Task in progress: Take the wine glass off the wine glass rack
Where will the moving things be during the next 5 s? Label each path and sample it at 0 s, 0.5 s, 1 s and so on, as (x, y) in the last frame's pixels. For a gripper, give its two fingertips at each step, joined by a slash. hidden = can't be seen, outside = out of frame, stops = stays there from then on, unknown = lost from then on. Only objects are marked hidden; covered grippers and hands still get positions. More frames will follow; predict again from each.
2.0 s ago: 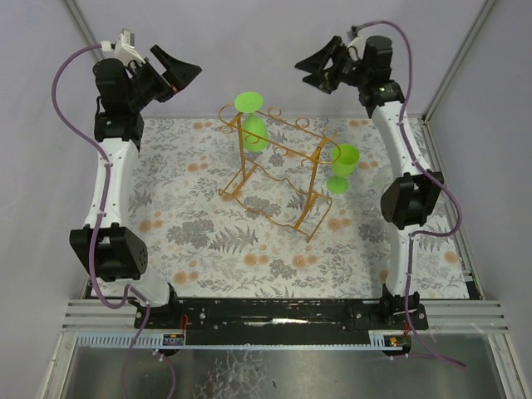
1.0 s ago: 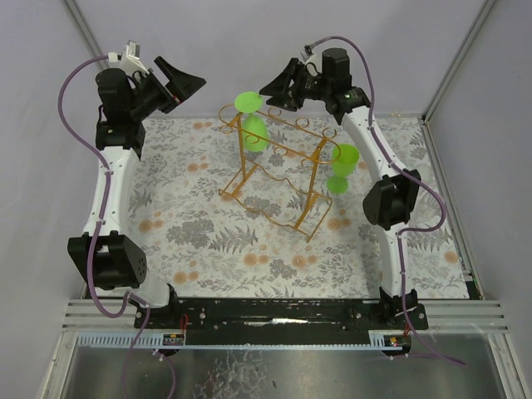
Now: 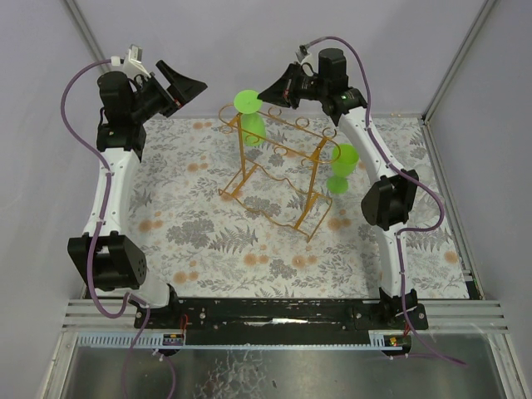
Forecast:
green plastic wine glass: (251, 120) (254, 116) (264, 107) (319, 84) (368, 75) (365, 106) (362, 121) (361, 128) (359, 126) (367, 120) (372, 144)
robot's left gripper: (188, 95)/(203, 83) (189, 95)/(203, 83) (189, 95)/(203, 83) (197, 84)/(210, 73) (271, 83)/(280, 81) (327, 100)/(336, 96) (347, 107)/(353, 105) (362, 115)/(366, 114) (363, 115)/(363, 115) (360, 137)/(360, 138) (356, 191)/(356, 193)
robot's right gripper: (259, 98)/(259, 98) (261, 93)/(261, 93) (271, 87)/(271, 87) (336, 61)/(336, 61) (387, 60)/(387, 60) (384, 96)/(384, 96) (382, 105)/(382, 105) (379, 118)/(379, 118) (380, 117)/(382, 117) (395, 112)/(411, 122) (386, 113)/(402, 131)

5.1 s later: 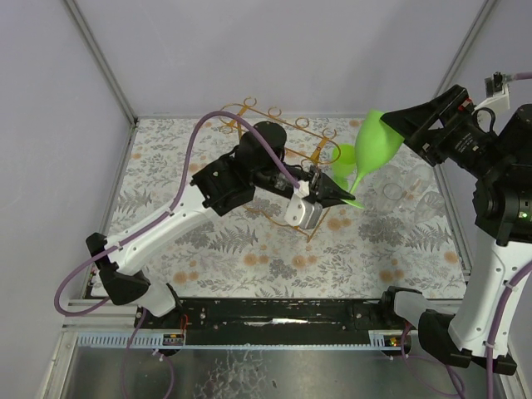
green plastic wine glass: (373, 153) (372, 163) (383, 164) (403, 176) (404, 163) (404, 130) (384, 117) (370, 144) (361, 170) (356, 189) (348, 194)
robot's left gripper: (355, 200)/(354, 202) (352, 208)/(352, 209) (360, 203)/(344, 227) (356, 151)/(353, 202) (334, 109)/(350, 150) (332, 114)/(349, 152) (322, 115)/(339, 153) (319, 117)/(336, 155) stops
robot's right gripper: (384, 115)/(400, 133) (376, 136)/(392, 151) (384, 143)/(401, 153) (405, 158)/(430, 165) (399, 154)/(424, 159) (409, 109)/(435, 115) (379, 102)/(406, 105) (362, 131)/(389, 132) (353, 160)/(379, 160) (347, 183)/(372, 179) (339, 188)/(362, 184)

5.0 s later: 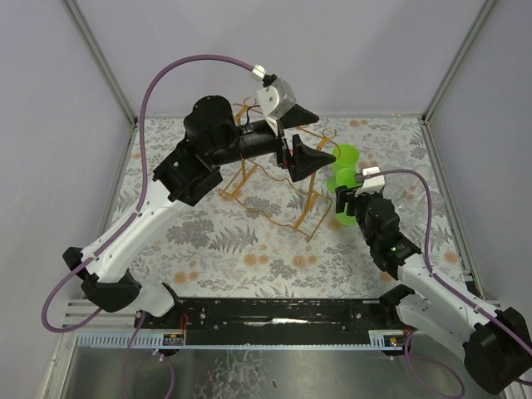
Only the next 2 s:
green plastic wine glass: (347, 195) (347, 204) stops
robot's left gripper: (320, 119)/(336, 155) (320, 120)/(336, 156) (320, 122)/(336, 158) (320, 124)/(336, 160) (306, 147)/(322, 180)
robot's right gripper: (338, 188)/(361, 184) (337, 200)/(362, 195) (335, 201)/(364, 197) (340, 194)/(370, 190) (346, 197)/(377, 196)

